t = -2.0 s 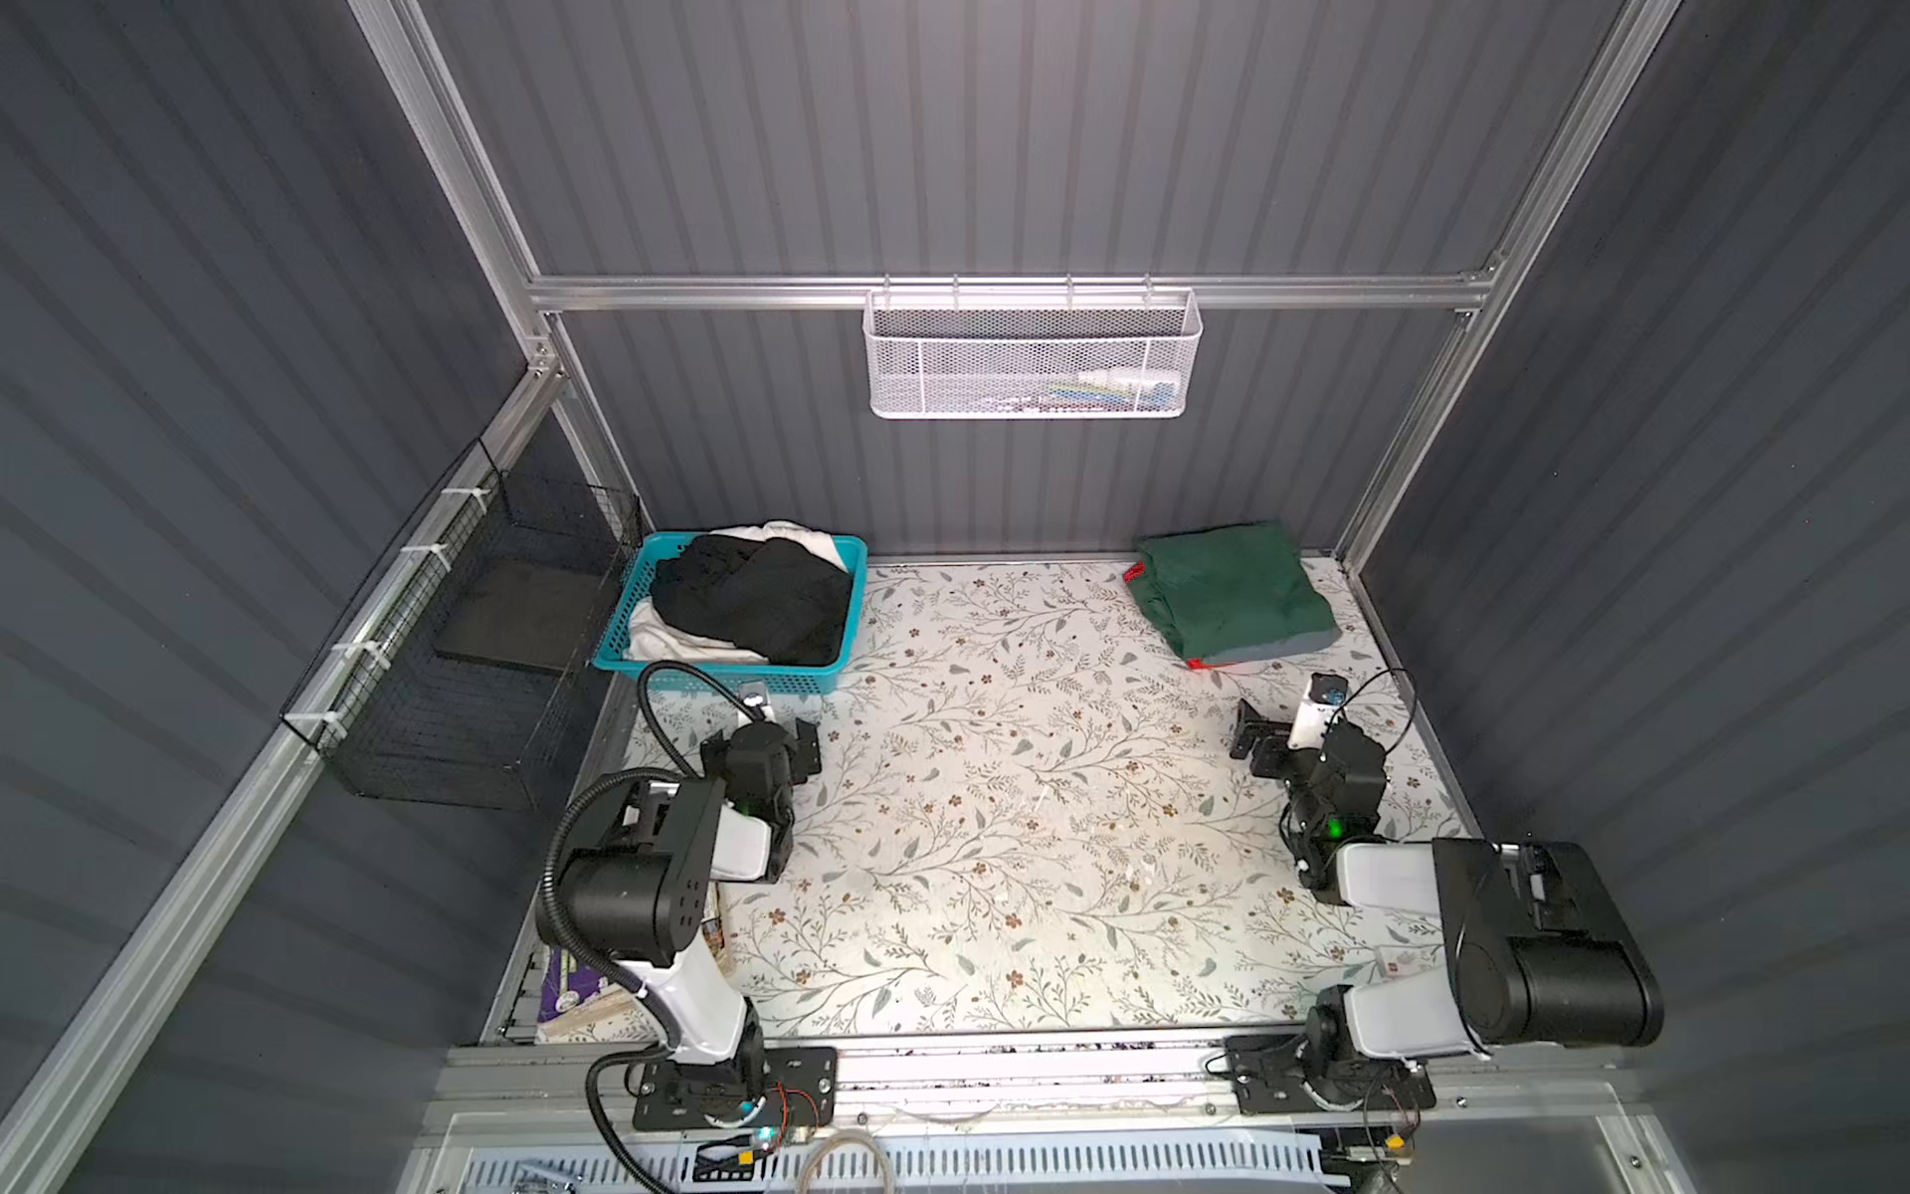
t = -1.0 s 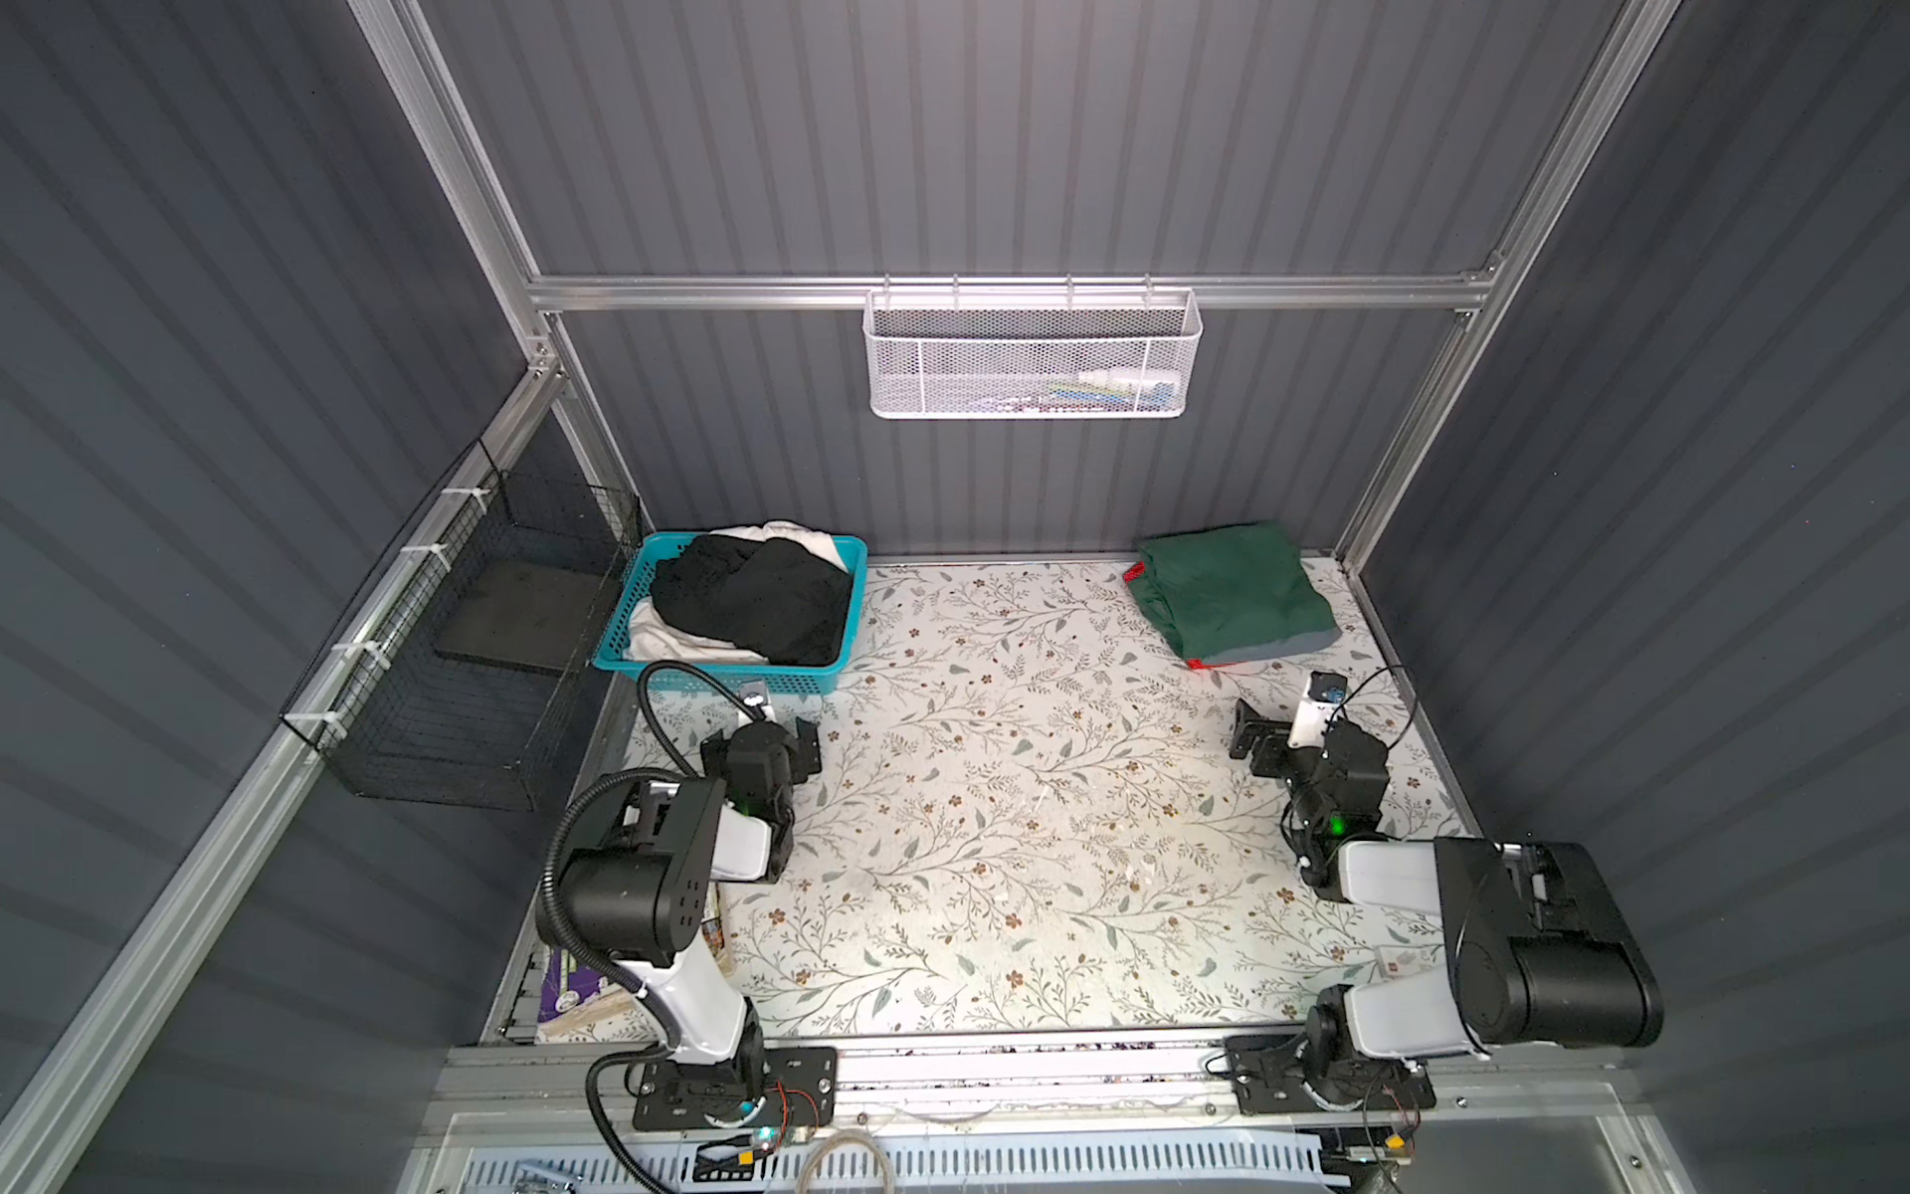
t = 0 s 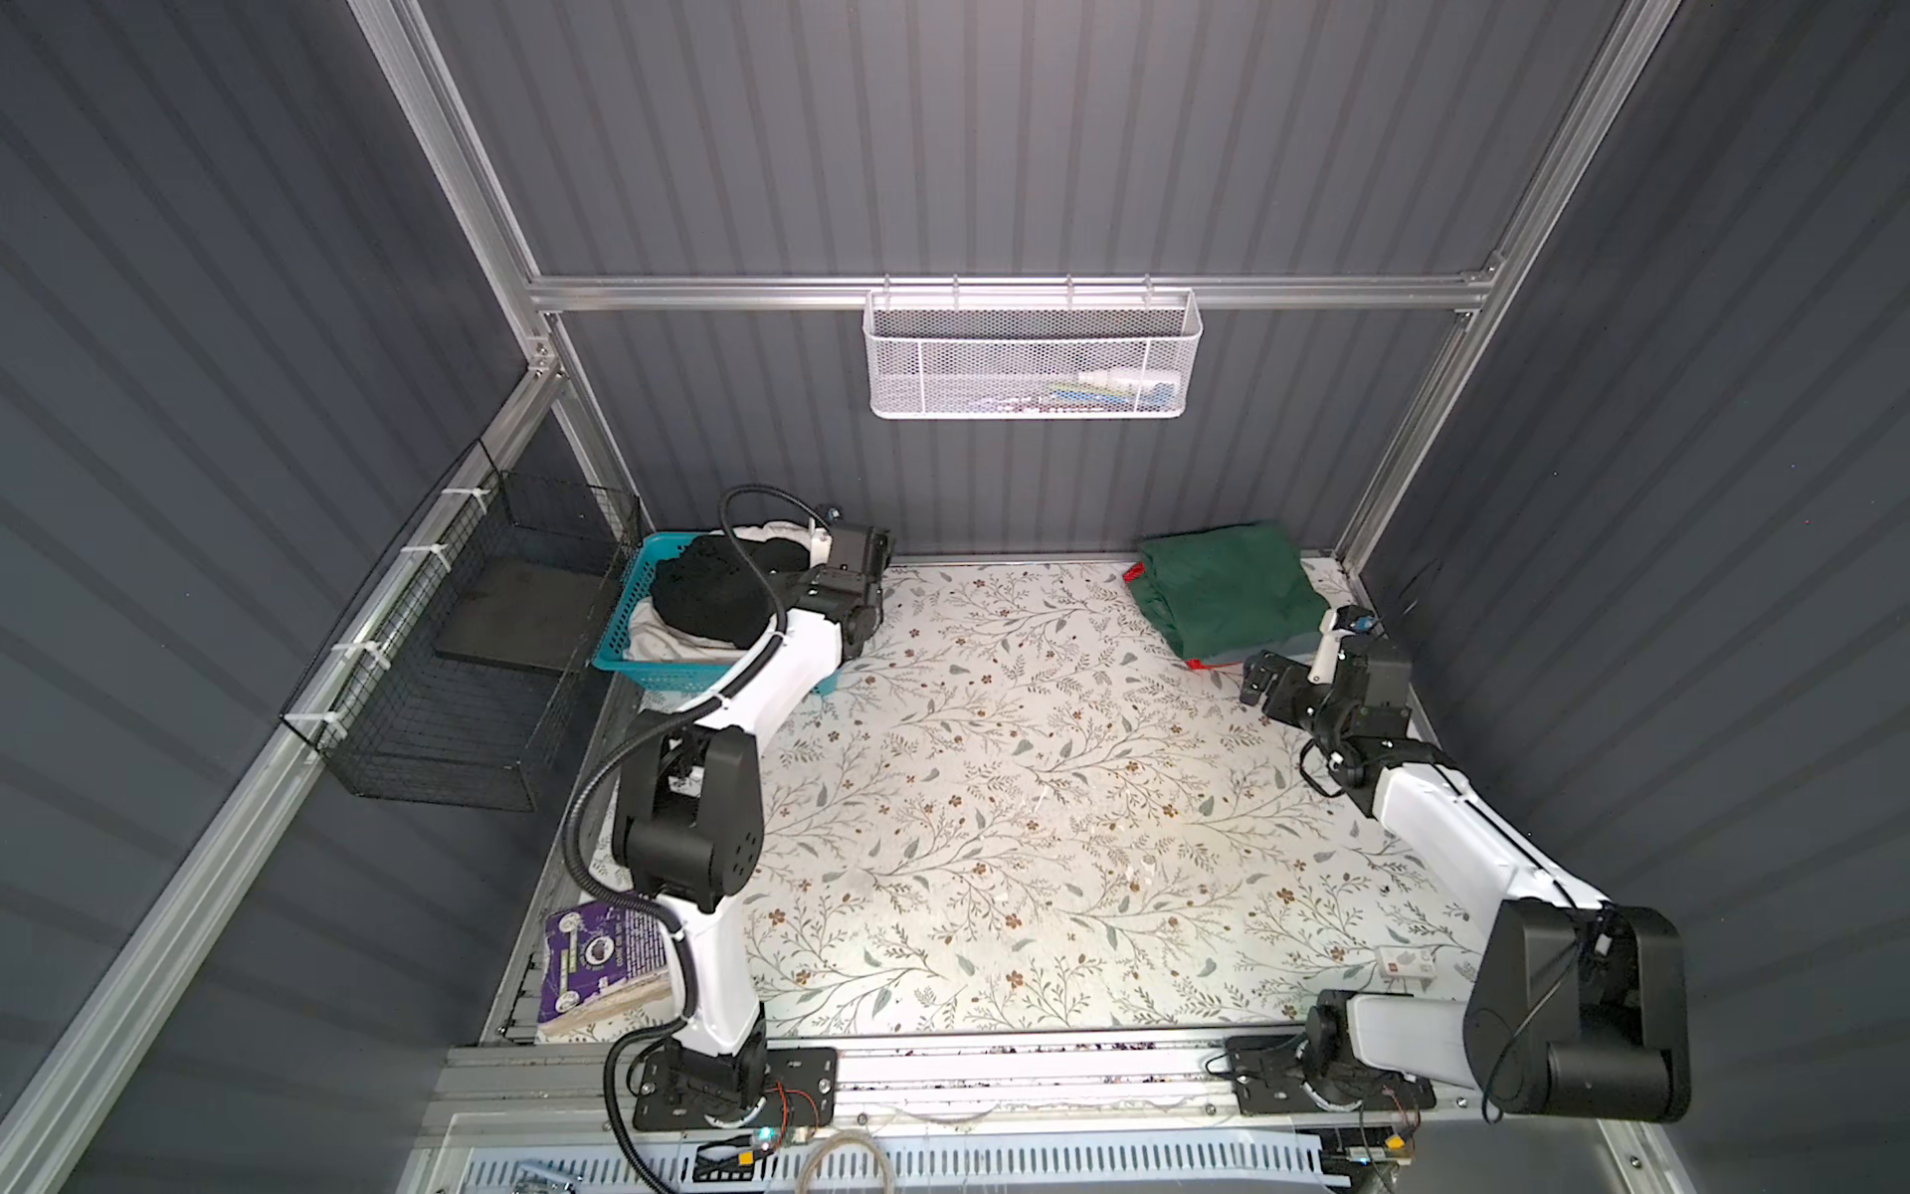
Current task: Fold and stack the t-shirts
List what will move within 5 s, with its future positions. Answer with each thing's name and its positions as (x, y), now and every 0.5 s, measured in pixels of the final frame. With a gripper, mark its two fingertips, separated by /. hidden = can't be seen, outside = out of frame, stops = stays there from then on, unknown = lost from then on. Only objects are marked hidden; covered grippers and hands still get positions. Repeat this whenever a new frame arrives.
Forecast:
black t-shirt: (755, 597) (755, 597) (755, 597) (758, 594) (820, 566) (948, 545) (1021, 651) (991, 737) (988, 728) stops
robot's left gripper: (777, 592)/(845, 590) (759, 604)/(824, 599) (773, 611)/(807, 609) (790, 600)/(791, 600) (802, 512)/(802, 512) (927, 450)/(928, 450) (964, 531)/(971, 532) (950, 645)/(1021, 658) (1007, 783)/(1059, 801) (1026, 807)/(1057, 816) (1033, 746)/(1034, 746)
robot's right gripper: (1246, 662)/(1313, 686) (1247, 657)/(1311, 684) (1244, 675)/(1307, 706) (1246, 680)/(1311, 712) (1247, 680)/(1311, 714) (1263, 674)/(1328, 709) (1249, 677)/(1310, 710) (1241, 695)/(1302, 729) (1250, 709)/(1311, 747) (1250, 722)/(1312, 762) (1229, 727)/(1294, 760)

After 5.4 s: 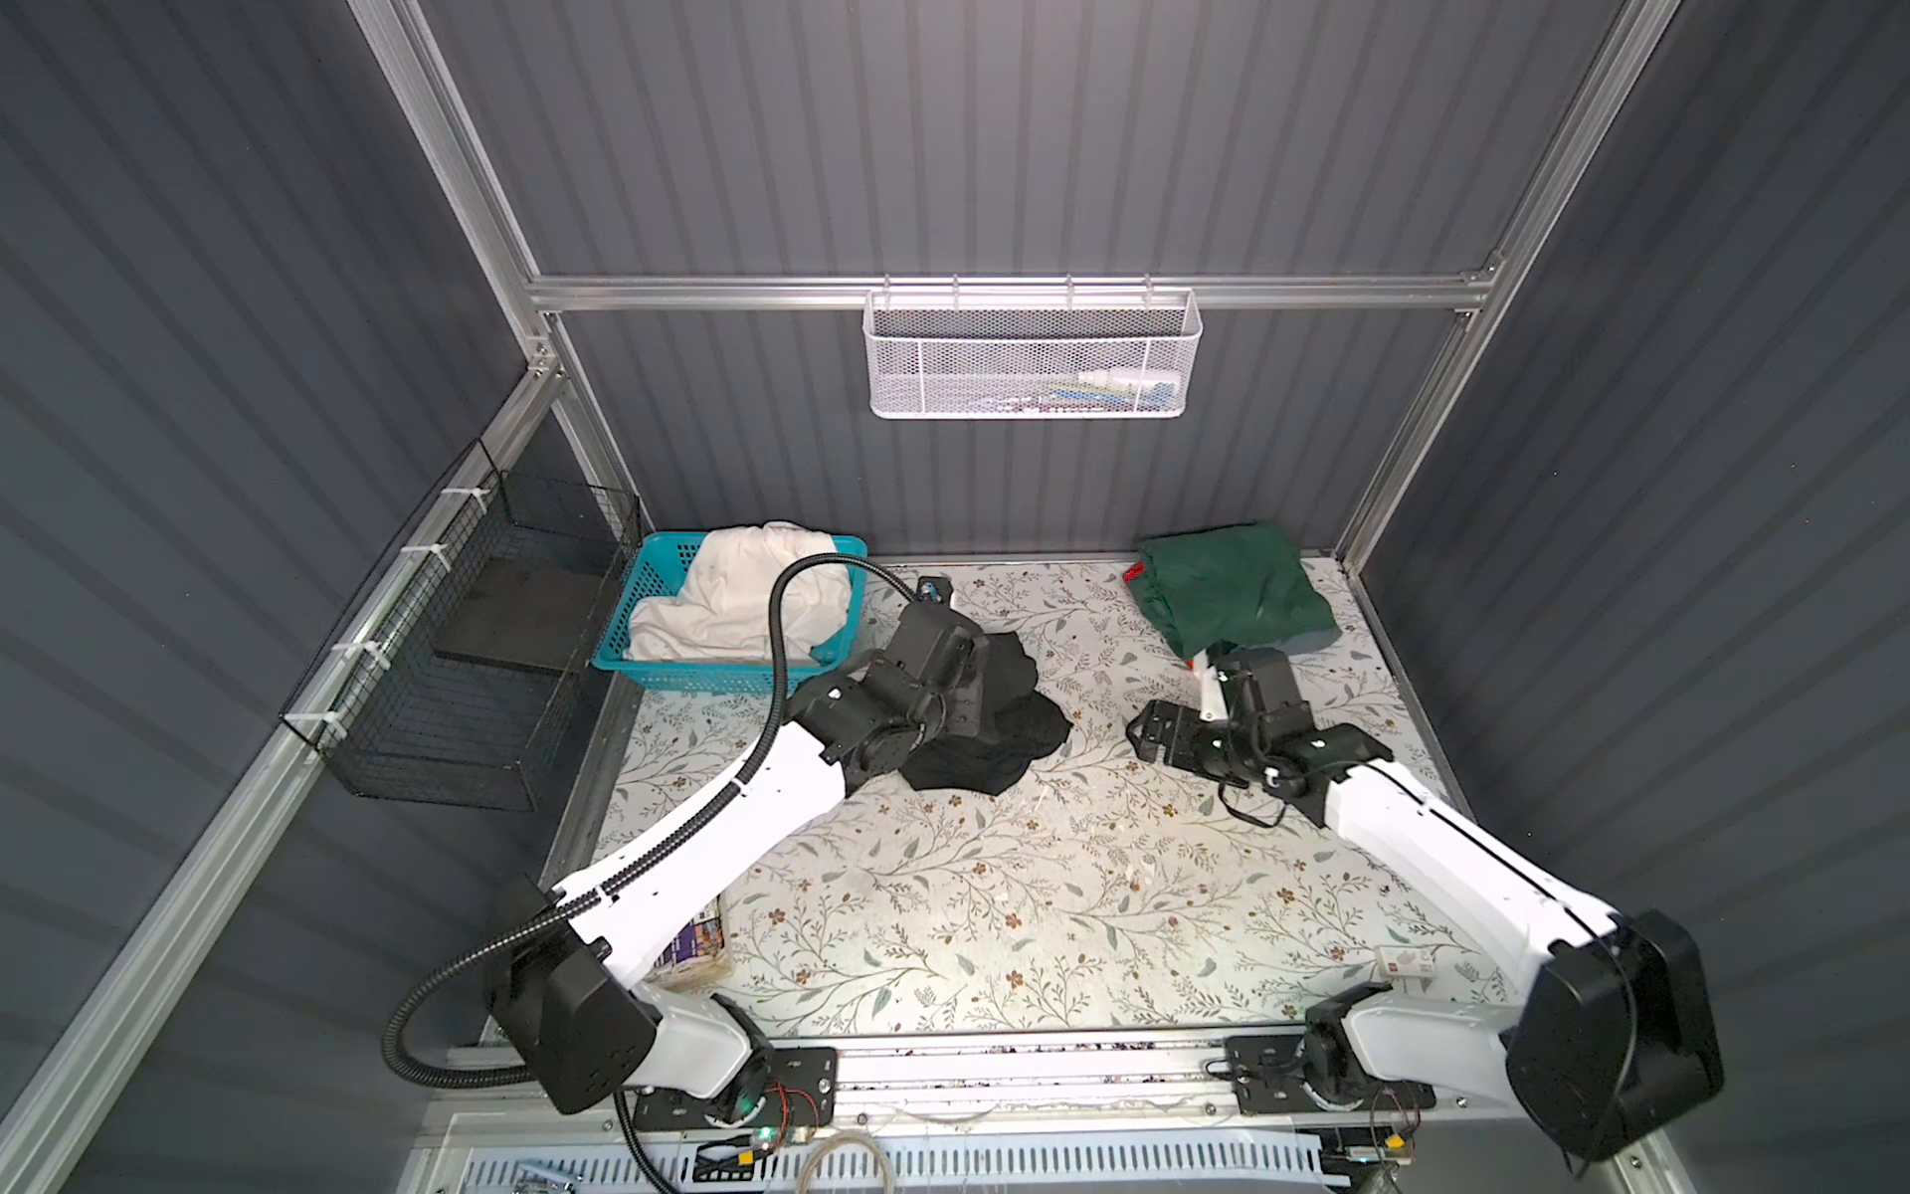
black t-shirt: (982, 719) (977, 717) (969, 707) (997, 671) (1034, 629) (1038, 666) (1033, 722) (1030, 767) stops
robot's left gripper: (948, 680)/(949, 680) (898, 672)/(899, 672) (877, 641)/(878, 641) (844, 600)/(845, 600) (839, 556)/(840, 556) (843, 701)/(844, 701) (804, 767)/(844, 749) (811, 753)/(882, 729) (936, 741)/(1004, 736) (963, 735)/(1029, 734) (974, 719)/(1038, 720)
robot's right gripper: (1128, 730)/(1189, 748) (1051, 733)/(1090, 741) (1053, 730)/(1061, 731) (1103, 639)/(1104, 639) (1203, 543)/(1205, 543) (1221, 693)/(1223, 693) (1212, 834)/(1231, 839) (1155, 780)/(1220, 795) (1116, 777)/(1154, 789) (1121, 792)/(1122, 793) (1133, 856)/(1135, 856)

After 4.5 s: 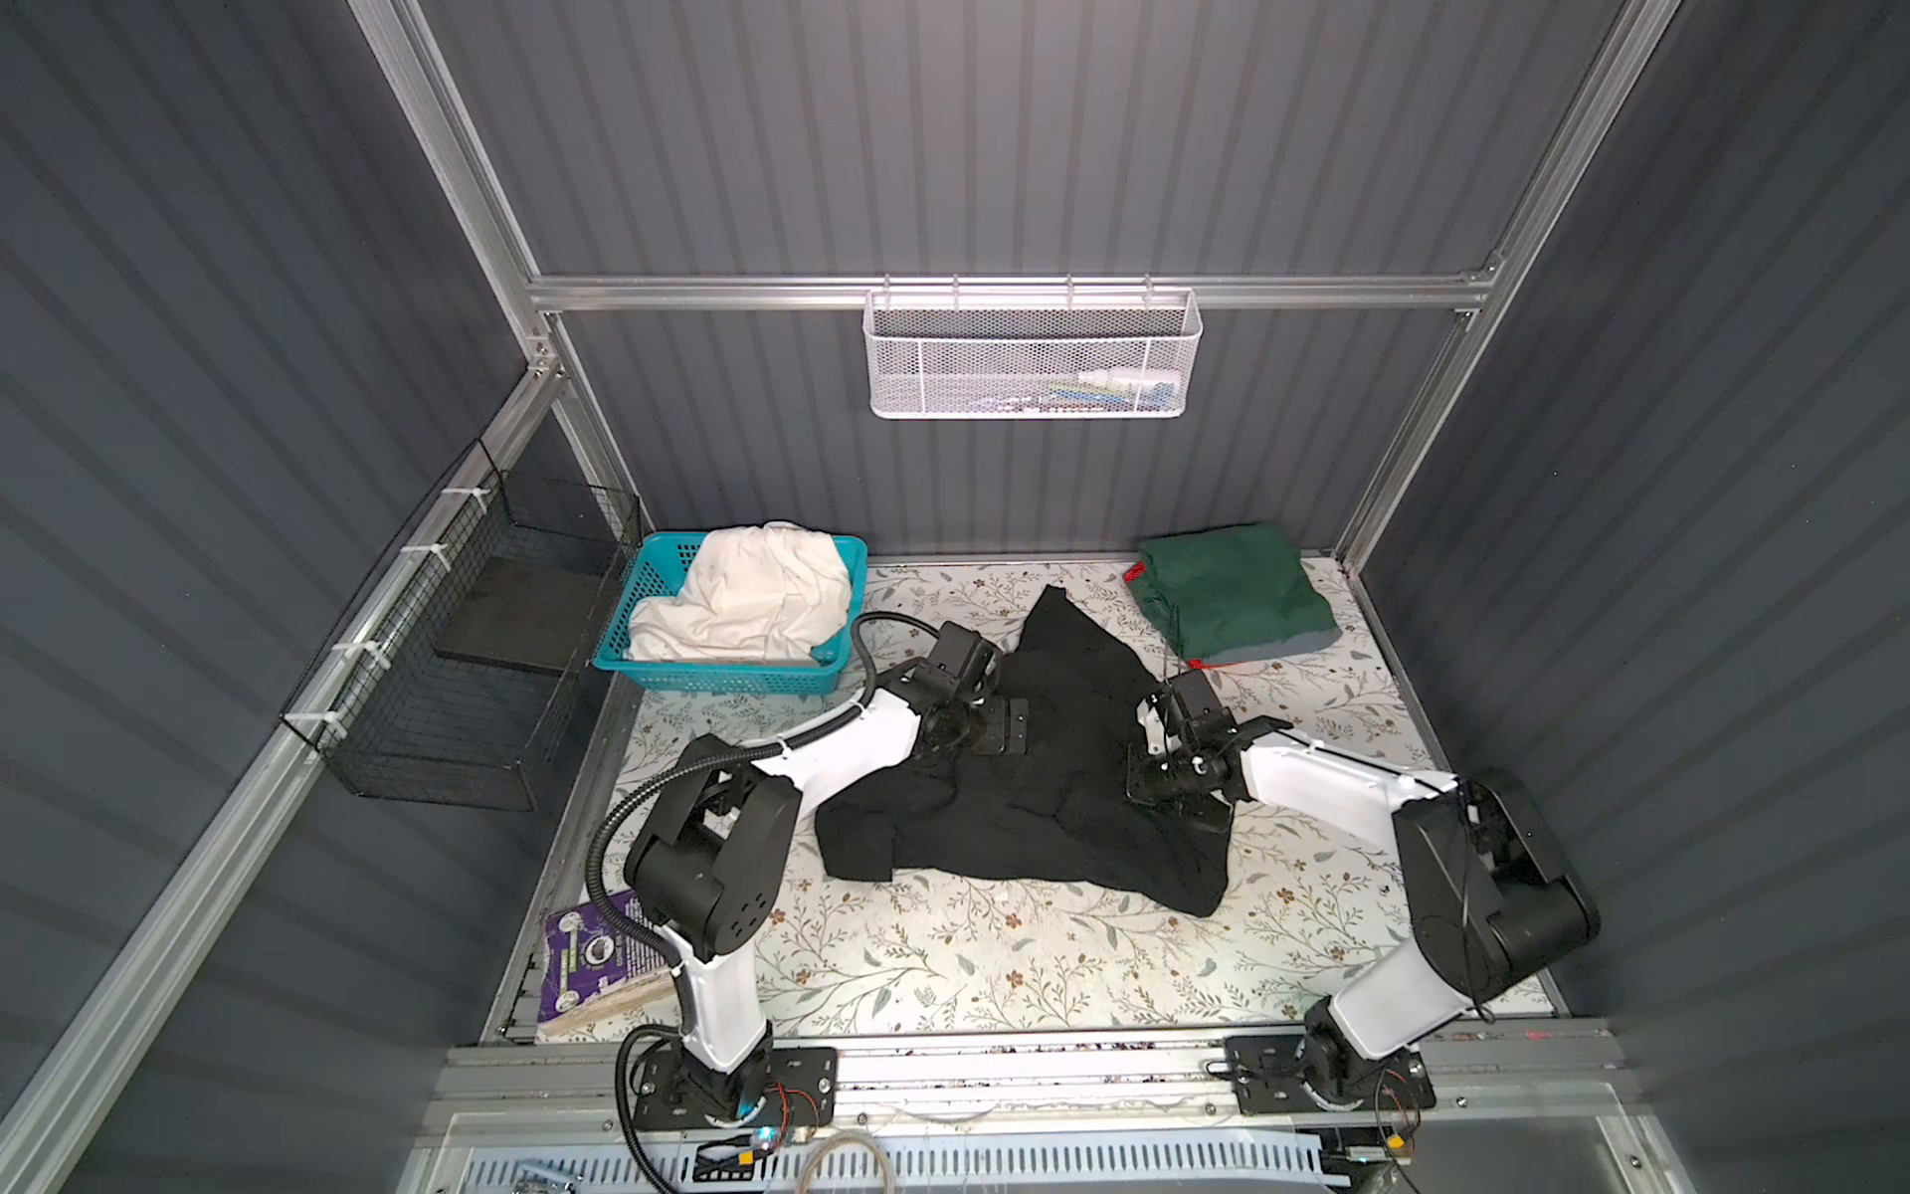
robot's left gripper: (963, 735)/(1029, 734) (974, 719)/(1038, 720) (971, 710)/(1035, 713) (973, 704)/(1035, 709) (1015, 737)/(1064, 753) (1021, 755)/(1030, 757) (966, 714)/(967, 714) (892, 606)/(892, 606) (816, 569)/(852, 570) (791, 555)/(851, 551) (823, 637)/(881, 633)
robot's right gripper: (1121, 792)/(1122, 793) (1133, 856)/(1135, 856) (1136, 956)/(1137, 956) (1142, 866)/(1188, 874) (1191, 787)/(1233, 812) (1200, 778)/(1237, 802) (1148, 783)/(1182, 801) (1139, 780)/(1170, 794) (1152, 784)/(1184, 798) (1163, 767)/(1187, 779) (1190, 758)/(1191, 759)

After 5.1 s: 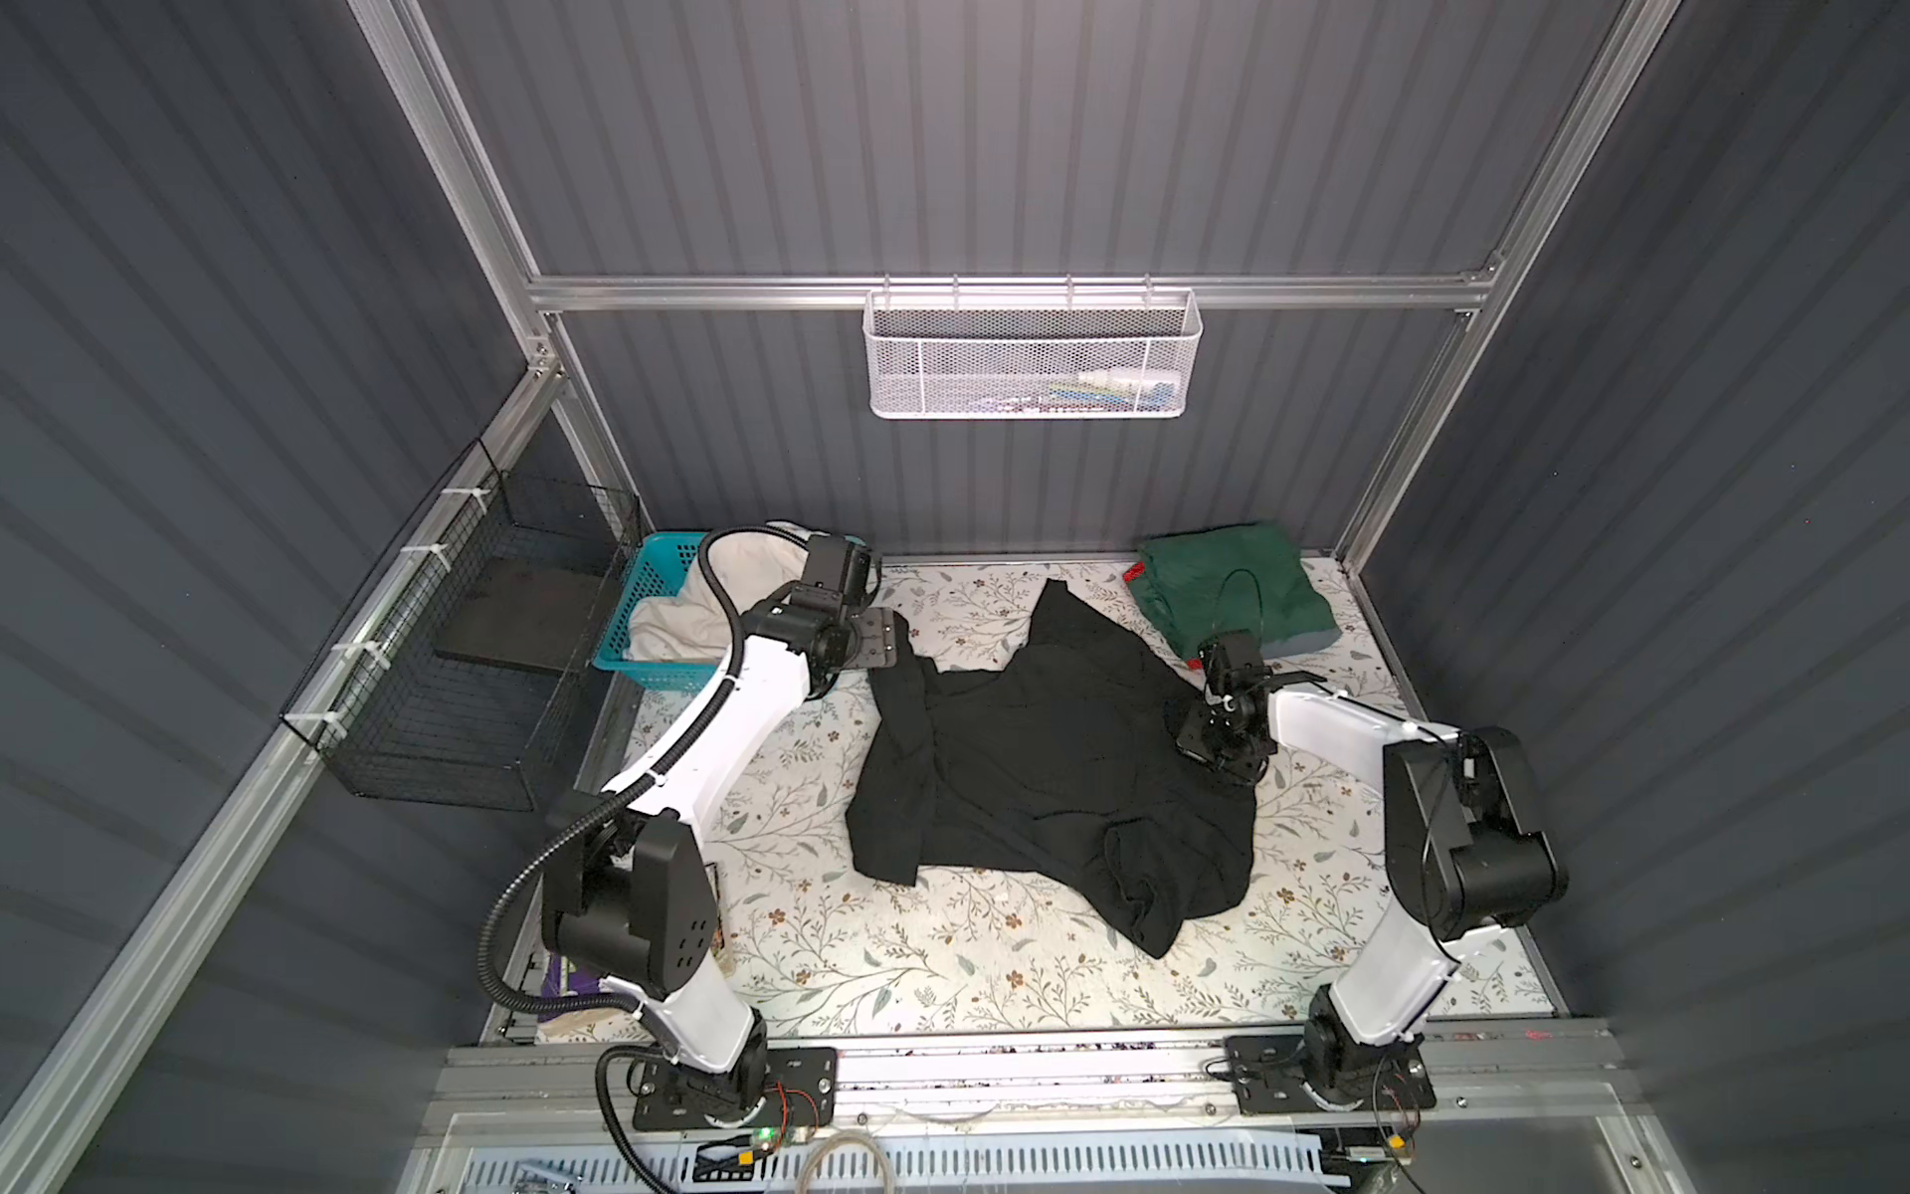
black t-shirt: (1054, 767) (1107, 770) (1107, 770) (1107, 770) (1107, 770) (1108, 767) (1109, 767) (1105, 767) (1097, 769) (1088, 771) (1080, 773)
robot's left gripper: (824, 641)/(882, 637) (840, 663)/(899, 660) (913, 795)/(969, 803) (946, 855)/(992, 866) (937, 851)/(937, 851) (955, 836)/(997, 847) (969, 868)/(970, 869) (915, 820)/(915, 821) (830, 826)/(831, 826) (793, 854)/(844, 844) (889, 847)/(940, 855)
robot's right gripper: (1201, 757)/(1202, 757) (1248, 744)/(1267, 756) (1198, 792)/(1244, 813) (1194, 893)/(1226, 907) (1224, 878)/(1225, 879) (1235, 864)/(1236, 865) (1233, 869)/(1235, 870) (1243, 874)/(1244, 874) (1251, 875)/(1252, 876) (1240, 860)/(1242, 861) (1231, 854)/(1232, 855)

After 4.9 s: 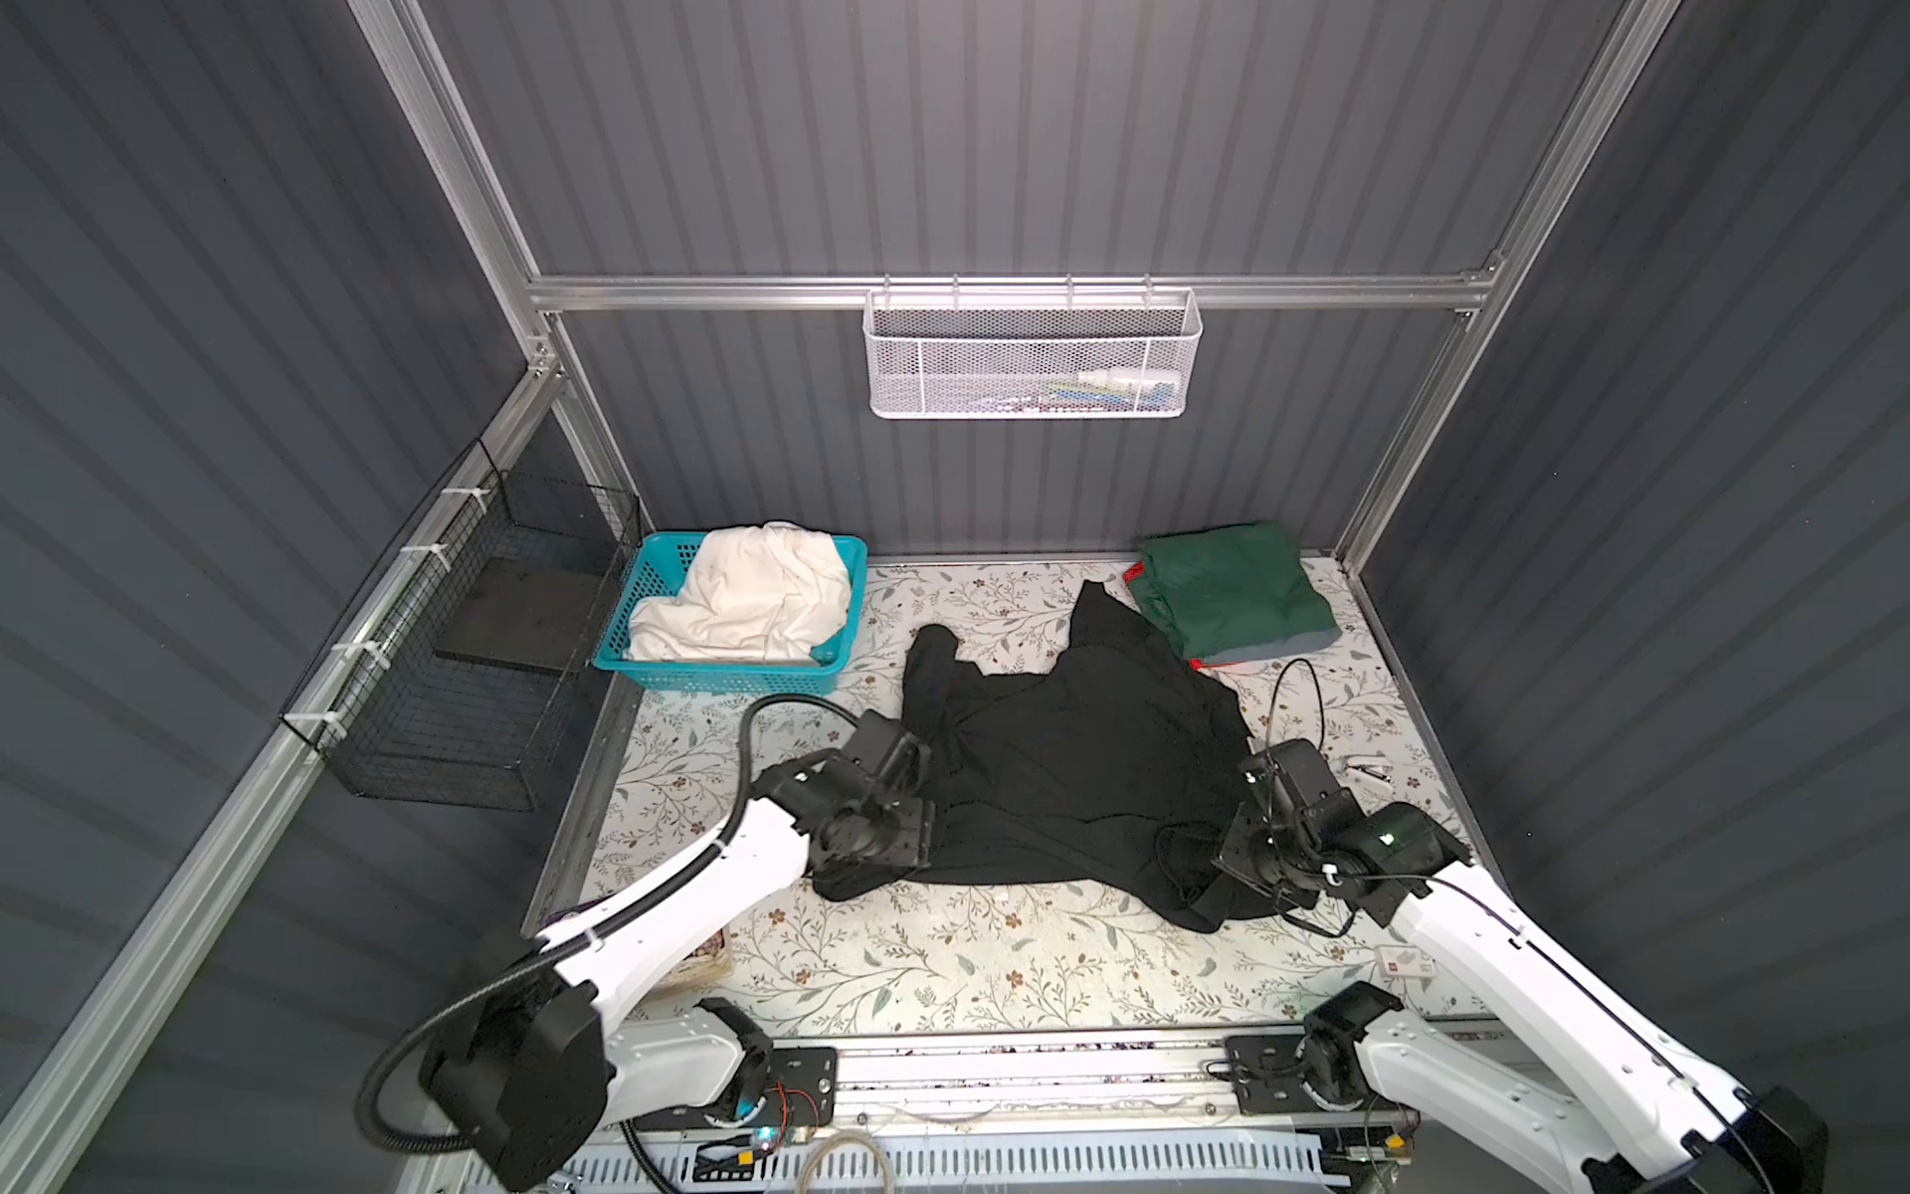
black t-shirt: (1080, 773) (1080, 773) (1080, 773) (1075, 772) (1051, 765) (1027, 758) (1033, 606) (1036, 642) (1058, 645) (1079, 648) (1101, 651)
robot's left gripper: (877, 835)/(929, 839) (899, 854)/(943, 862) (897, 863)/(939, 871) (900, 863)/(900, 863) (789, 816)/(789, 816) (803, 725)/(803, 725) (828, 506)/(829, 506) (759, 561)/(759, 561) (810, 582)/(811, 582) (837, 400)/(837, 399) (824, 602)/(824, 602)
robot's right gripper: (1231, 854)/(1233, 855) (1231, 854)/(1232, 854) (1231, 853)/(1232, 853) (1235, 852)/(1236, 853) (1249, 813)/(1250, 813) (1243, 725)/(1245, 725) (1263, 445)/(1264, 446) (1341, 573)/(1342, 573) (1301, 554)/(1303, 555) (1343, 356)/(1345, 357) (1366, 620)/(1367, 620)

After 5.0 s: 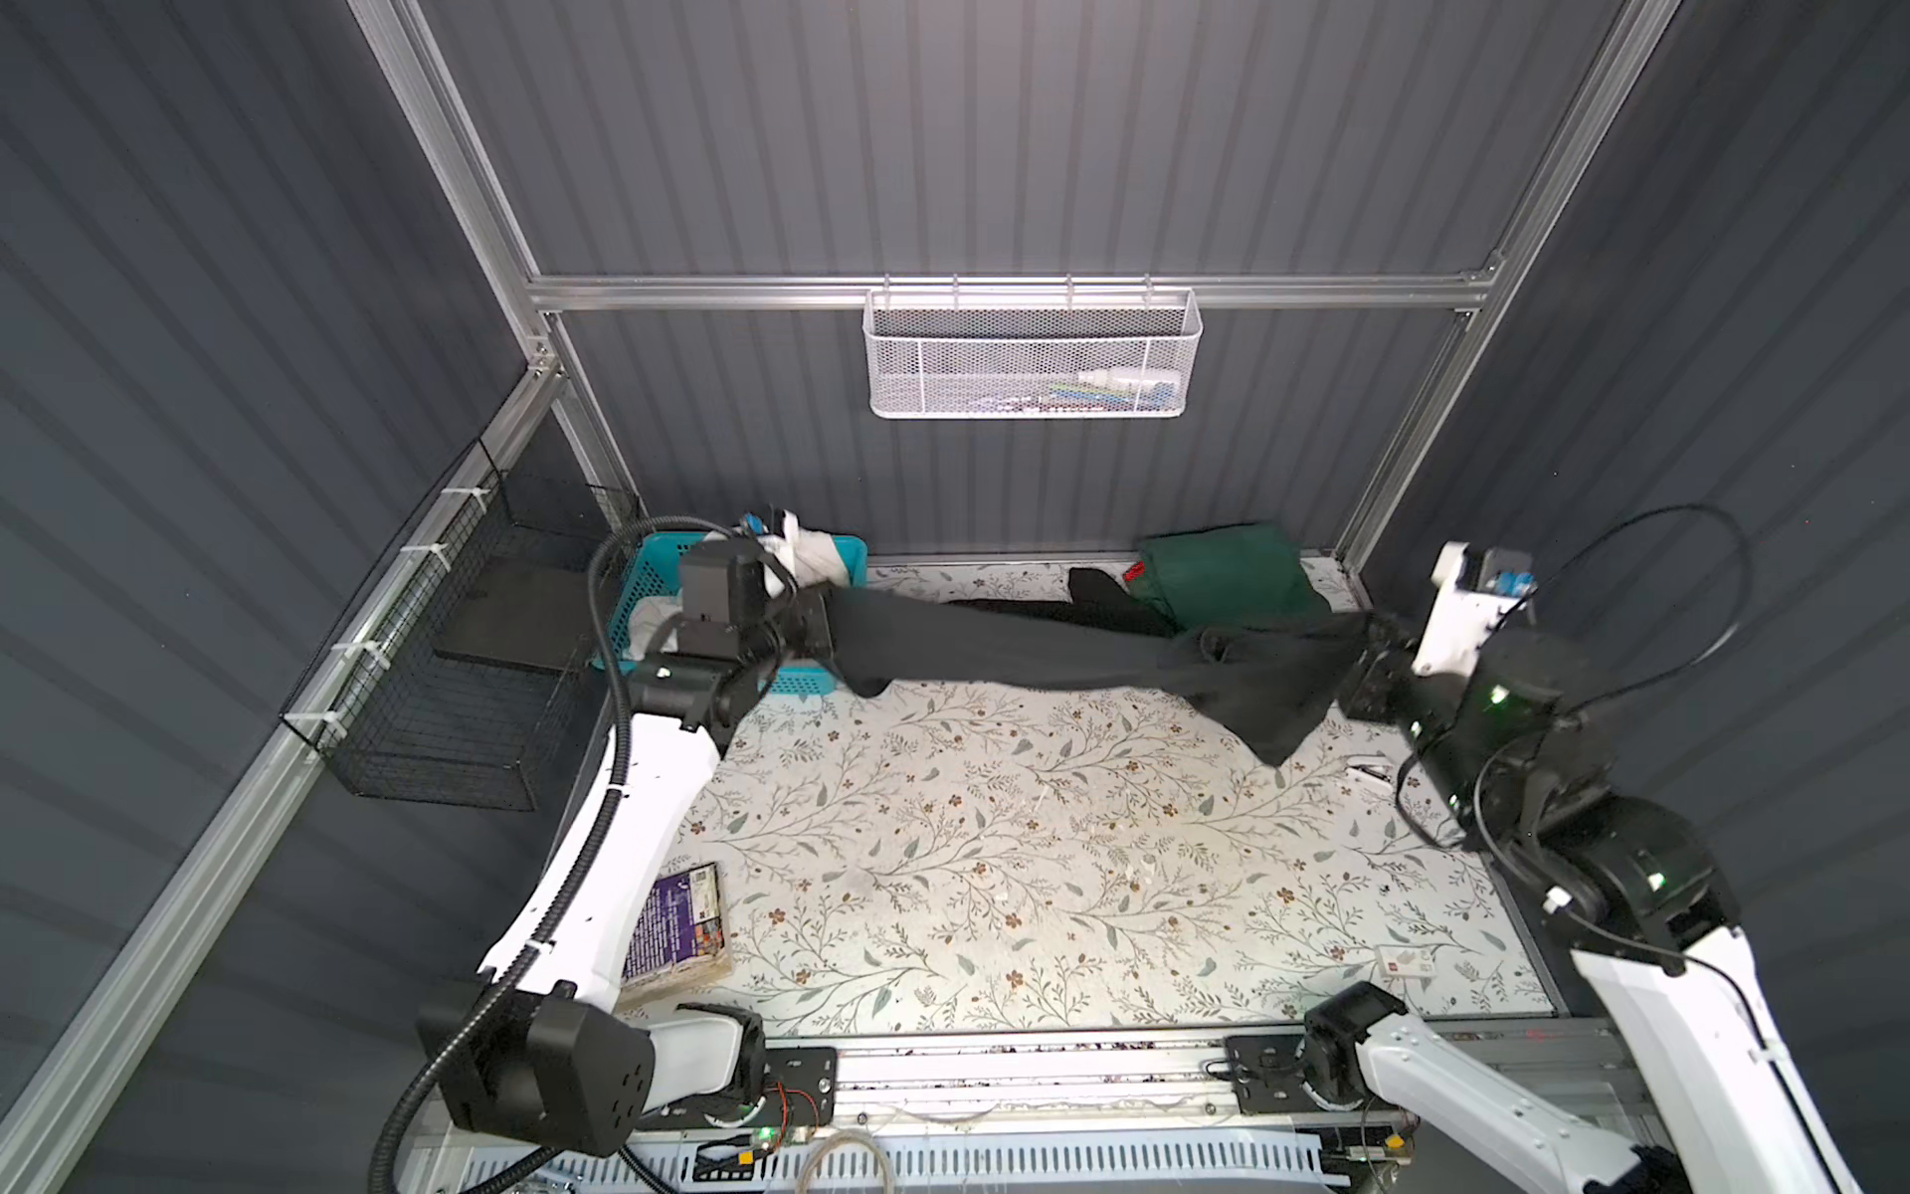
black t-shirt: (1101, 651) (1059, 703) (1018, 755) (1018, 761) stops
robot's left gripper: (824, 602)/(824, 602) (808, 778)/(808, 778) (768, 848)/(769, 847) (760, 864)/(761, 864) (744, 869)/(753, 861) (707, 821)/(770, 778) (784, 714)/(846, 691) (823, 685)/(882, 668) (839, 654)/(896, 640) (855, 627)/(909, 617) (855, 629)/(908, 620)
robot's right gripper: (1366, 620)/(1367, 620) (1303, 849)/(1305, 850) (1253, 880)/(1255, 881) (1225, 848)/(1226, 848) (1210, 869)/(1220, 873) (1180, 768)/(1241, 795) (1147, 675)/(1177, 680) (1146, 629)/(1171, 632) (1131, 625)/(1159, 628) (1112, 634)/(1141, 637) (1125, 635)/(1127, 635)

